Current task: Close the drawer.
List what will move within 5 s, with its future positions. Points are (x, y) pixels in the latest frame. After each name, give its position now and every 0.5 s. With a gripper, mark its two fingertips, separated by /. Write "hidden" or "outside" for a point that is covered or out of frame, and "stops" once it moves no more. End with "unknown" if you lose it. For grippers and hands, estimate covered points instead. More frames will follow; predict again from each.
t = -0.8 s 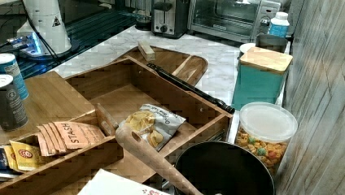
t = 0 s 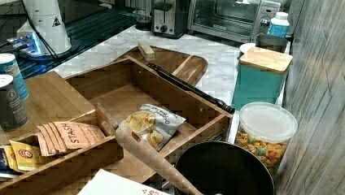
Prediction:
wooden drawer with black handle: (147, 109) (147, 109) (147, 109) (147, 109) (147, 109) (147, 109) (147, 109) (143, 111) (125, 119) (108, 128) (89, 137)
black robot gripper: outside outside outside (189, 72)/(193, 73) (206, 74)/(210, 75) (206, 80)/(210, 81) (197, 84)/(201, 85) (186, 89)/(190, 91) (168, 98)/(172, 100) (151, 107)/(155, 109) (132, 116)/(136, 118)

